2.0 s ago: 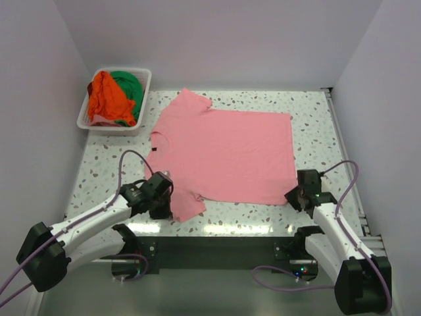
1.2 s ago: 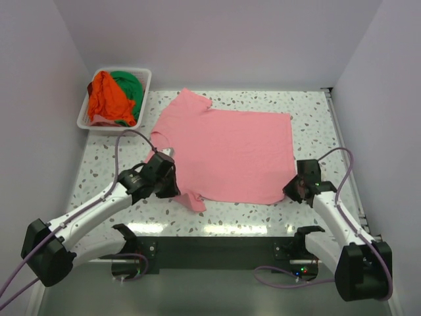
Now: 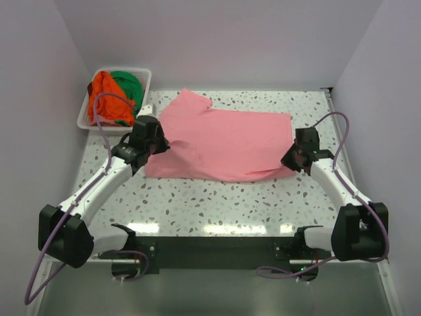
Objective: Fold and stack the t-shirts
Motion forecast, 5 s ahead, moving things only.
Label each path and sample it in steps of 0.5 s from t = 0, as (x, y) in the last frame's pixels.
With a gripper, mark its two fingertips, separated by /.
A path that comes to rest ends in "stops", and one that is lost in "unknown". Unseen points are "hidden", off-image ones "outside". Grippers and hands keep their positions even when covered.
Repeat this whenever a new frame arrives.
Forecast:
pink t-shirt: (219, 142) (219, 140) (218, 140) (218, 140) (218, 140) (218, 140) (216, 151) (212, 166) stops
robot's left gripper: (167, 142)/(167, 142) (165, 135)/(165, 135) (166, 131)/(166, 131) (165, 131)/(167, 131) (154, 133)/(173, 127) (158, 159)/(176, 151) (155, 171)/(172, 162) (144, 196)/(163, 184) (146, 176)/(164, 164) (149, 195)/(167, 183) (149, 195)/(166, 183)
robot's right gripper: (283, 163)/(283, 163) (286, 159)/(286, 159) (286, 157)/(286, 157) (283, 157)/(286, 159) (275, 144)/(292, 156) (256, 157)/(275, 165) (257, 170)/(276, 178) (263, 189)/(283, 197) (205, 165)/(224, 161) (180, 171)/(190, 168) (177, 171)/(185, 169)

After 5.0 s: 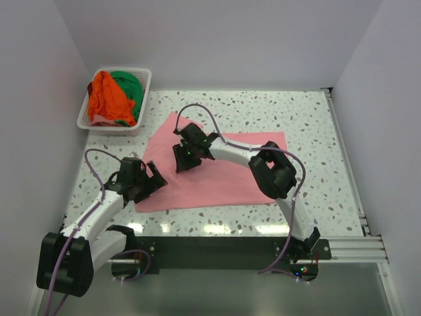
robot's left gripper: (149, 195)/(166, 183) (148, 195)/(166, 183) (147, 195)/(165, 183) (147, 195)/(165, 183) (147, 195)/(165, 183) (148, 192)/(166, 180) (163, 175)/(181, 165) (163, 170)/(182, 162) (158, 171)/(177, 162) (155, 176)/(174, 167) (155, 145)/(175, 135)
robot's right gripper: (178, 171)/(185, 169) (181, 171)/(181, 171) (185, 167)/(185, 167) (189, 164)/(189, 164) (191, 167)/(195, 165) (186, 157)/(207, 150) (235, 171)/(257, 171) (251, 182)/(274, 185) (255, 188)/(277, 192) (255, 192)/(276, 196) (253, 163)/(275, 168)

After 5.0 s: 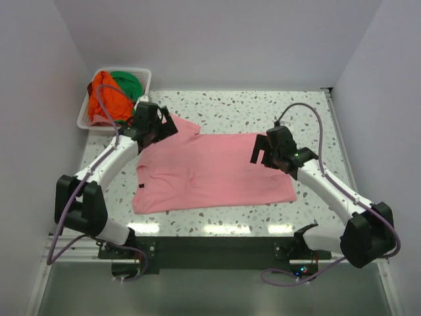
robot's left gripper: (155, 139)/(175, 129) (160, 107)/(180, 101) (164, 116)/(177, 114) (168, 115)/(172, 115) (169, 115)/(170, 115) (170, 116)/(171, 116) (171, 117)/(171, 117) (172, 119)/(172, 119) (169, 123)/(169, 123) (163, 132)/(163, 132) (157, 147)/(157, 147)
robot's right gripper: (254, 159)/(276, 163) (260, 143)/(281, 149) (262, 144)/(284, 151) (263, 144)/(284, 151) (262, 135)/(282, 142) (269, 125)/(284, 131) (275, 131)/(281, 133) (279, 132)/(279, 132) (280, 138)/(280, 138) (281, 136)/(281, 136) (284, 135)/(284, 135)

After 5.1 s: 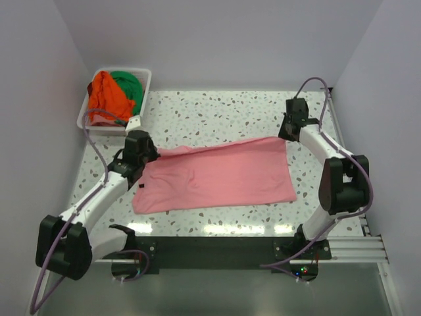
pink t-shirt: (215, 176) (214, 181) (214, 182) stops
robot's left gripper: (155, 148)/(155, 148) (150, 166)/(150, 166) (147, 172)/(147, 172) (146, 187)/(147, 187) (139, 194)/(156, 181) (160, 176)/(179, 169) (173, 178)/(192, 174) (180, 186)/(198, 186) (172, 176)/(193, 173) (179, 177)/(199, 176) (182, 185)/(201, 185)
robot's right gripper: (285, 136)/(285, 136) (287, 145)/(287, 145) (288, 152)/(288, 152) (287, 164)/(288, 164) (278, 167)/(299, 174) (271, 156)/(291, 163) (247, 170)/(266, 173) stops

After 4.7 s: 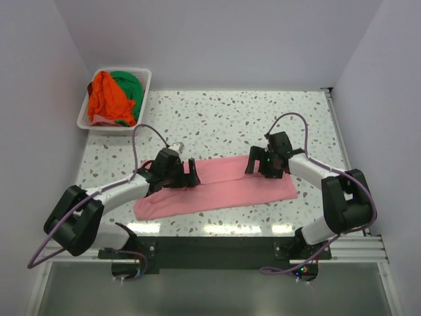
pink t-shirt: (214, 185) (214, 185) (214, 185) (214, 185) (215, 184) (219, 177) (222, 164) (214, 163) stops
robot's left gripper: (180, 183)/(199, 182) (182, 190)/(201, 190) (186, 199)/(205, 200) (181, 188)/(202, 188) (158, 188)/(178, 180) (165, 172)/(184, 164) (188, 128)/(206, 121) (204, 112)/(221, 105) (209, 109)/(225, 102) (210, 108)/(228, 103) (193, 113)/(215, 109)
robot's right gripper: (246, 173)/(265, 176) (245, 171)/(264, 175) (245, 171)/(264, 175) (247, 172)/(266, 176) (249, 157)/(270, 159) (252, 167)/(272, 169) (237, 190)/(256, 188) (208, 214)/(224, 207) (201, 224)/(217, 215) (196, 203)/(214, 192) (224, 184)/(246, 180)

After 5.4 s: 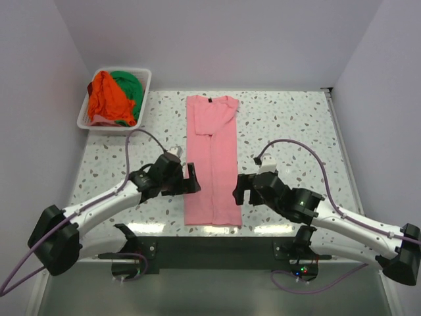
pink t-shirt: (212, 161) (212, 161) (212, 161) (212, 161) (212, 161) (212, 159) (212, 149) (212, 140) (212, 137) stops
robot's left gripper: (179, 191)/(200, 188) (178, 215)/(193, 212) (185, 223)/(189, 222) (187, 223)/(187, 223) (188, 222)/(188, 222) (188, 218)/(188, 218) (193, 184)/(193, 184) (191, 156)/(192, 156) (191, 142)/(191, 142) stops
robot's right gripper: (233, 193)/(255, 190) (231, 199)/(253, 196) (232, 203)/(253, 200) (230, 216)/(248, 213) (235, 222)/(241, 222) (236, 219)/(236, 219) (231, 180)/(232, 180) (233, 154)/(233, 154) (233, 142)/(233, 142) (232, 137)/(232, 137) (231, 136)/(231, 136)

